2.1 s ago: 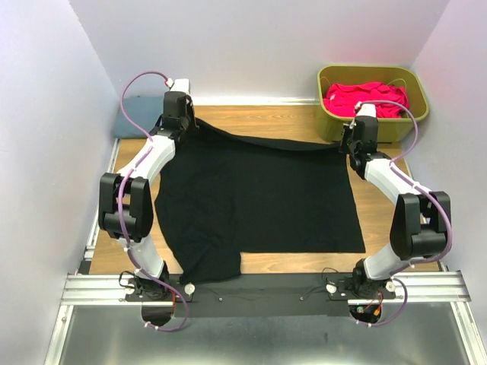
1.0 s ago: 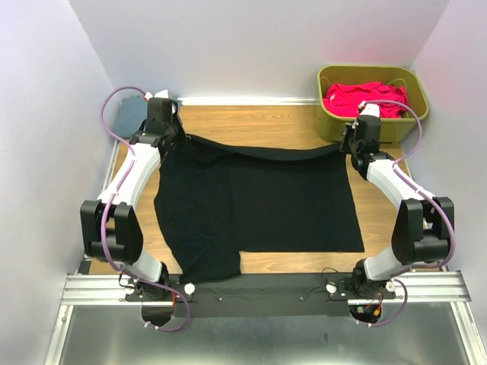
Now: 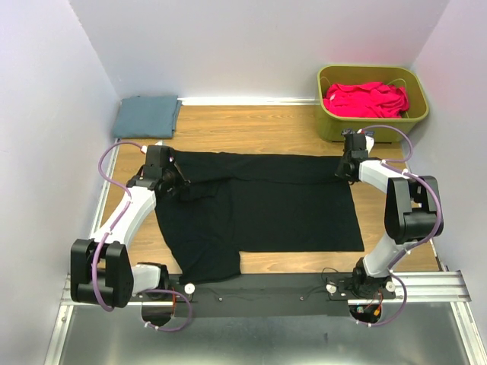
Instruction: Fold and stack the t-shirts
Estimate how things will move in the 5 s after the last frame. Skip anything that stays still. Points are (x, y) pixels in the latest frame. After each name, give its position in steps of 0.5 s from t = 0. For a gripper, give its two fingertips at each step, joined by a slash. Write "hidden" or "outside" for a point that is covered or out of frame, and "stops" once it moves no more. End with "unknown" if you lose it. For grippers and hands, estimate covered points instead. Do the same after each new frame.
robot's left gripper: (188, 184)/(188, 184) (189, 179)/(189, 179) (195, 196)/(195, 196) (182, 192)/(194, 181) (158, 163)/(167, 157) (171, 157)/(175, 154) (167, 159)/(167, 159) (159, 155)/(168, 148) (161, 165)/(179, 155) (160, 170)/(180, 161) (164, 170)/(184, 161)
robot's right gripper: (343, 175)/(343, 175) (346, 175)/(346, 175) (346, 176)/(346, 176) (339, 167)/(353, 173) (335, 157)/(344, 162) (338, 162)/(339, 164) (343, 159)/(344, 160) (348, 158)/(351, 161) (353, 173)/(356, 177) (355, 179)/(358, 183) (356, 181)/(357, 183)

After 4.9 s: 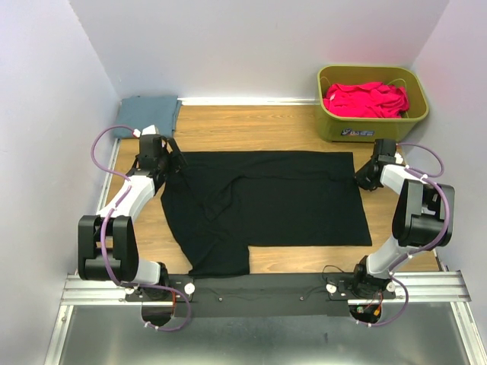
robot's left gripper: (164, 170)/(184, 161) (164, 170)/(184, 161) (164, 170)/(184, 161) (164, 170)/(184, 161) (164, 171)/(185, 163) (173, 179)/(194, 173) (199, 190)/(217, 190) (225, 192)/(242, 199) (225, 197)/(235, 202) (226, 194)/(226, 194) (216, 183)/(216, 183)
robot's right gripper: (355, 181)/(357, 183) (357, 182)/(357, 182) (361, 178)/(361, 178) (361, 178)/(361, 178) (363, 176)/(363, 176) (360, 173)/(365, 177) (286, 163)/(291, 165) (281, 174)/(292, 178) (282, 174)/(292, 178) (268, 172)/(278, 175) (244, 173)/(252, 177)

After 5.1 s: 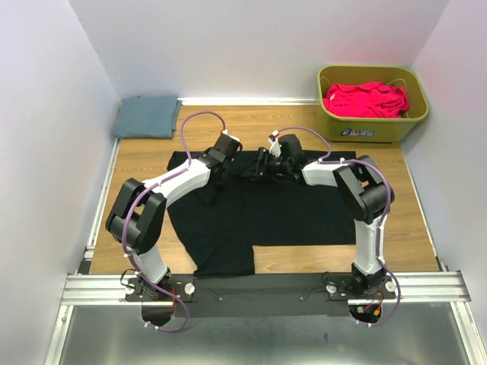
robot's left gripper: (217, 178)/(217, 178) (214, 160)/(220, 162) (186, 157)/(205, 156) (170, 172)/(188, 166) (173, 175)/(190, 169) (173, 175)/(190, 170) (181, 177)/(190, 174) (187, 181)/(194, 179) (192, 180)/(194, 180) (192, 180)/(192, 180) (194, 185)/(194, 185)
robot's right gripper: (242, 175)/(249, 179) (229, 174)/(237, 175) (227, 173)/(234, 170) (212, 186)/(219, 180) (216, 180)/(224, 174) (220, 178)/(220, 178) (221, 174)/(221, 174) (223, 177)/(223, 177) (223, 177)/(223, 177) (225, 177)/(225, 177) (231, 180)/(231, 180)

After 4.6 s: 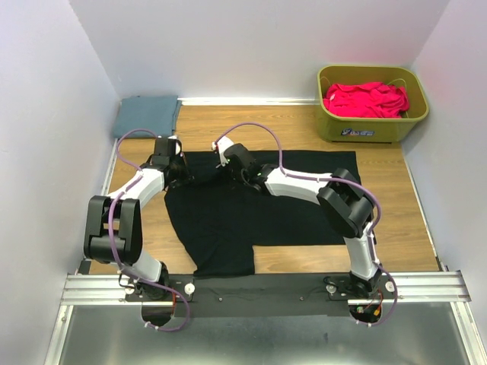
robot's left gripper: (192, 180)/(192, 180) (194, 187)/(194, 187) (192, 188)/(192, 188) (193, 198)/(193, 198) (194, 198)/(194, 198) (194, 198)/(194, 198) (194, 199)/(194, 199) (197, 208)/(197, 208) (199, 214)/(199, 214) (204, 217)/(204, 217) (207, 220)/(207, 220)
robot's right gripper: (226, 176)/(226, 176) (232, 183)/(232, 183) (236, 189)/(237, 188) (236, 193)/(242, 188) (235, 197)/(240, 194) (237, 197)/(238, 197) (240, 195)/(240, 195) (245, 194)/(245, 194) (247, 198)/(247, 198) (250, 194)/(250, 194) (252, 196)/(252, 196)

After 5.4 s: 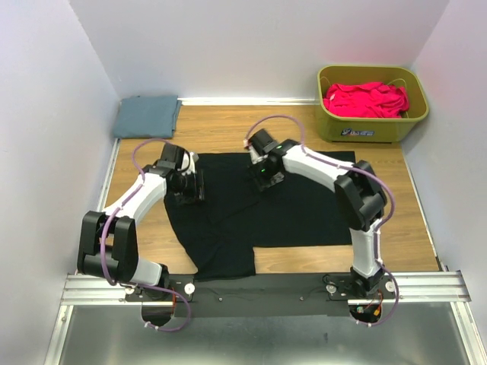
black t-shirt: (260, 205) (264, 200) (267, 195) (269, 191) stops
robot's left gripper: (197, 204)/(210, 202) (190, 177)/(198, 174) (191, 165)/(199, 162) (187, 162)/(199, 158) (182, 199)/(195, 195) (188, 220)/(195, 218) (187, 223)/(194, 221) (187, 218)/(195, 216) (188, 220)/(198, 217) (190, 223)/(197, 221) (194, 222)/(194, 222)
robot's right gripper: (260, 192)/(268, 188) (329, 168)/(338, 171) (352, 166)/(357, 173) (357, 163)/(365, 172) (353, 174)/(365, 183) (349, 180)/(363, 188) stops

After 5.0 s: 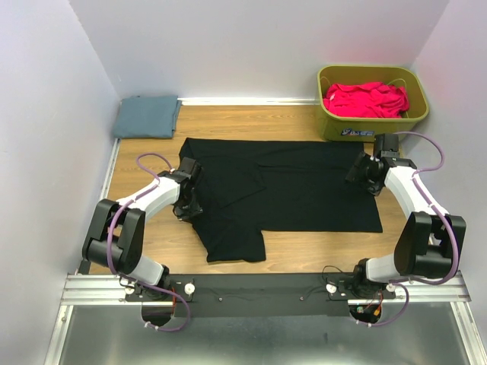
black t-shirt: (269, 191) (269, 191) (269, 191) (269, 191) (269, 191) (270, 193) (268, 189) (266, 182) (265, 176) stops
robot's left gripper: (194, 222)/(194, 222) (195, 213)/(195, 213) (197, 209)/(197, 209) (197, 209)/(197, 209) (197, 209)/(197, 209) (191, 213)/(191, 213) (182, 204)/(182, 204) (184, 188)/(184, 188) (184, 173)/(184, 173) (184, 171)/(184, 171) (183, 178)/(183, 178)
robot's right gripper: (347, 182)/(363, 191) (358, 198)/(378, 211) (373, 226)/(383, 237) (373, 226)/(382, 236) (374, 227)/(374, 227) (376, 232)/(376, 232) (381, 216)/(381, 216) (379, 206)/(379, 206) (376, 193)/(376, 193) (371, 191)/(371, 191) (370, 189)/(370, 189)

